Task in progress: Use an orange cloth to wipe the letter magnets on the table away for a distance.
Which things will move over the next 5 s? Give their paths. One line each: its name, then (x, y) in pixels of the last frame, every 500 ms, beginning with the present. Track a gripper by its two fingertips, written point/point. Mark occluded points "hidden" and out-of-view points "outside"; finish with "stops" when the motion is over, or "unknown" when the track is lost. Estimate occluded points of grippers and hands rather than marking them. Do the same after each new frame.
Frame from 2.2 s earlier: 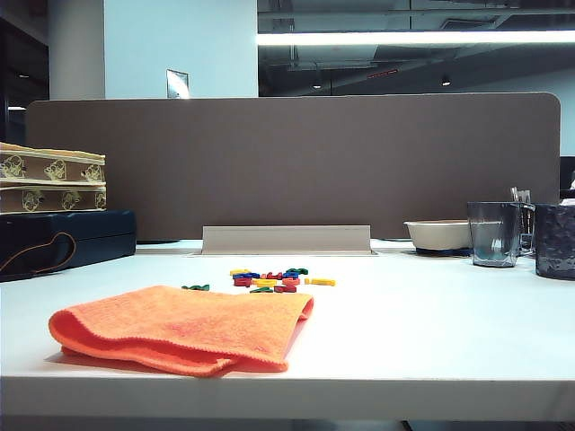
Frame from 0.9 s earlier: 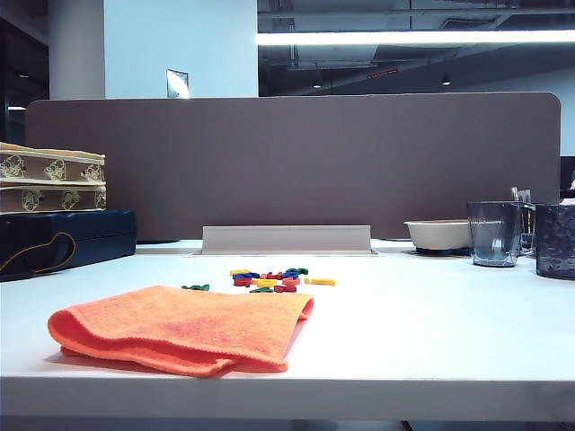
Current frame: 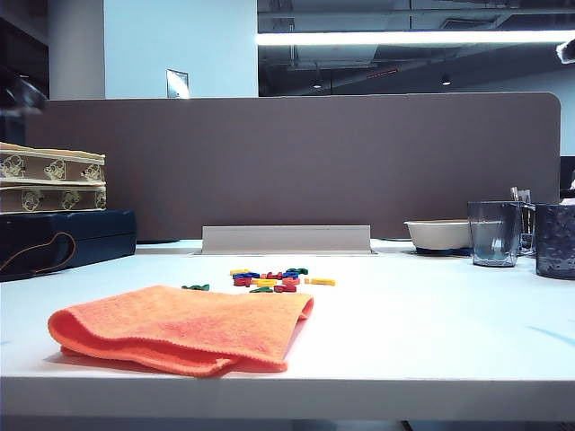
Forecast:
orange cloth: (182, 329) (182, 329) (182, 329) (183, 330) (185, 331) (197, 326) (249, 281) (332, 237) (398, 272) (386, 283) (315, 274)
yellow letter magnet: (264, 283) (264, 283) (264, 283) (264, 283) (264, 283) (264, 283) hidden (264, 283) (264, 283) (264, 282) (244, 280)
red letter magnet: (243, 282) (243, 282) (243, 282) (243, 282) (243, 282) (243, 282) hidden (243, 282) (243, 282) (242, 282) (224, 282)
blue letter magnet: (246, 276) (246, 276) (246, 276) (246, 276) (246, 276) (246, 276) hidden (246, 276) (246, 276) (246, 276) (229, 275)
robot's left gripper: (22, 100)/(33, 98) (152, 187)/(164, 188) (163, 234)/(193, 241) (187, 261)/(216, 267) (201, 317)/(230, 323) (222, 313)/(225, 313) (254, 249)/(255, 249) (351, 188)/(352, 188) (398, 242)/(400, 242) (401, 280)/(402, 280) (312, 279)/(313, 279)
robot's right gripper: (570, 55)/outside (561, 33)/outside (528, 55)/(560, 65) (521, 55)/(552, 64) (524, 57)/(556, 64) (529, 64)/(561, 70) (532, 68)/(565, 72) (533, 68)/(566, 73) (537, 80)/(571, 80) (542, 88)/outside (543, 92)/outside

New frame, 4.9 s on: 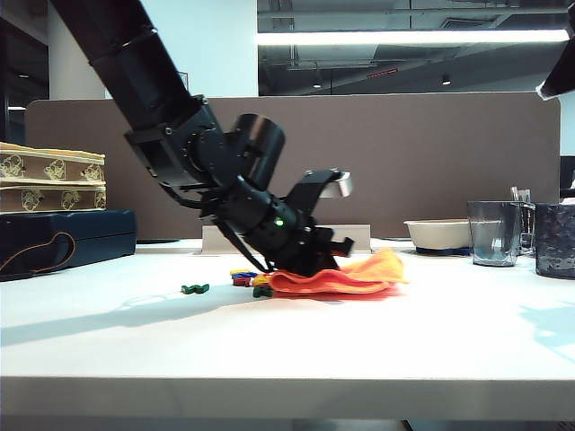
orange cloth: (338, 276) (261, 268) (219, 266) (145, 262) (144, 227) (288, 203) (373, 228) (362, 287) (347, 286) (308, 281) (254, 278)
green letter magnet: (195, 288) (187, 289) (187, 289) (187, 289) (187, 289) (187, 289) (187, 289) (187, 289) (187, 289) (184, 290) (175, 291)
green letter magnet: (262, 292) (246, 293) (246, 293) (246, 293) (246, 293) (246, 293) (246, 293) (246, 293) (246, 293) (227, 294) (181, 295)
yellow letter magnet: (262, 281) (200, 278) (160, 278) (79, 279) (32, 281) stops
yellow letter magnet: (240, 272) hidden (161, 270) (85, 272) (66, 270) stops
red letter magnet: (242, 282) (182, 281) (146, 282) (86, 284) (79, 284) stops
red letter magnet: hidden (204, 285) (170, 285) (154, 286) stops
blue letter magnet: (244, 276) (192, 274) (173, 274) hidden (55, 274) stops
robot's left gripper: (339, 278)/(340, 279) (263, 278)/(264, 278) (230, 273)/(231, 273) (140, 270)/(141, 270) (137, 189)/(138, 189) (288, 174)/(289, 173) (376, 191)/(377, 191) (365, 283)/(366, 283) (352, 288)/(353, 288) (299, 291)/(300, 291) (248, 293)/(249, 293)
robot's right gripper: (543, 91)/outside (544, 92)/outside (544, 92)/outside (544, 93)/outside (545, 108)/outside (545, 108)/outside (545, 107)/outside stops

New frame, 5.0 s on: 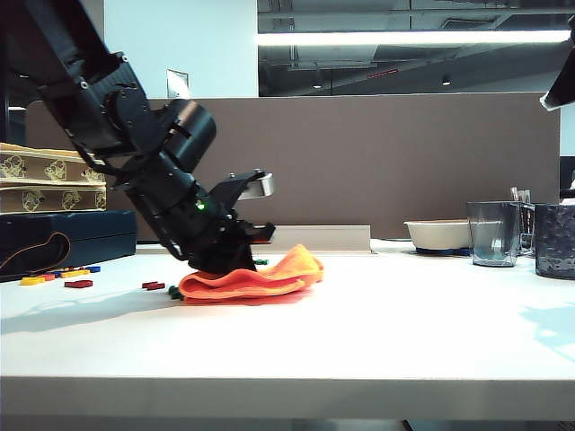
orange cloth: (253, 278) (185, 275) (120, 273) (66, 273) (138, 231) (229, 183) (269, 187) (308, 223) (313, 246) (301, 255) (268, 256)
green letter magnet: (175, 291) (106, 288) (51, 286) hidden hidden hidden hidden hidden hidden hidden hidden
green letter magnet: (181, 295) (113, 293) (58, 290) hidden hidden hidden hidden hidden hidden hidden hidden
green letter magnet: (259, 262) (259, 262) (259, 262) (259, 262) (259, 262) (259, 262) (259, 262) (259, 262) (258, 262) (247, 262) (215, 262)
yellow letter magnet: (32, 281) (32, 281) (31, 281) hidden (7, 281) stops
yellow letter magnet: (75, 273) (75, 273) hidden hidden (57, 274) stops
blue letter magnet: (55, 274) (55, 274) (55, 274) hidden (37, 275) stops
robot's left gripper: (248, 293)/(249, 293) (190, 290)/(191, 290) (111, 287)/(112, 287) (64, 281)/(65, 281) (136, 202)/(137, 202) (226, 158)/(226, 158) (267, 163)/(268, 163) (304, 199)/(304, 199) (311, 229)/(311, 229) (299, 251)/(300, 251) (265, 258)/(265, 258)
robot's right gripper: (547, 103)/outside (547, 103)/outside (547, 103)/outside (545, 113)/outside (544, 112)/outside (536, 111)/(571, 109) (537, 111)/(571, 109) (538, 103)/(572, 101) (558, 70)/outside (561, 75)/outside (565, 78)/outside

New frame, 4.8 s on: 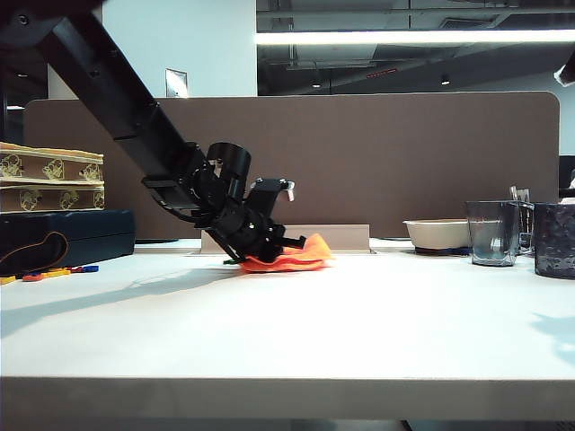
orange cloth: (286, 257) (238, 254) (206, 253) (181, 253) (173, 208) (164, 143) (141, 105) (166, 118) (198, 174) (216, 261) (218, 303)
green letter magnet: (233, 262) (183, 262) (151, 262) (126, 264) (120, 264) stops
robot's left gripper: (281, 258)/(282, 258) (235, 260)/(236, 260) (196, 258)/(197, 258) (180, 255)/(181, 255) (173, 189)/(174, 189) (163, 121)/(163, 121) (143, 76)/(144, 76) (144, 86)/(145, 86) (211, 136)/(212, 136) (228, 232)/(229, 232) (228, 241)/(242, 237)
robot's right gripper: (565, 77)/outside (566, 78)/outside (572, 81)/outside (573, 81)/outside (572, 81)/outside (572, 81)/outside (561, 61)/outside (570, 37)/outside outside outside outside

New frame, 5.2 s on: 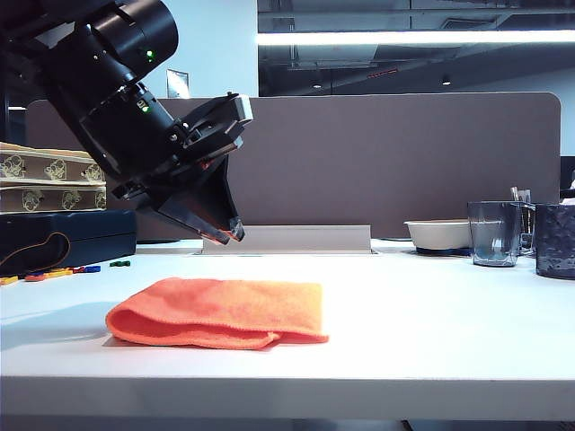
robot's left gripper: (229, 239)/(242, 236) (219, 168)/(240, 159) (172, 46)/(194, 33) outside outside outside outside/(11, 110) outside/(2, 176) outside outside outside

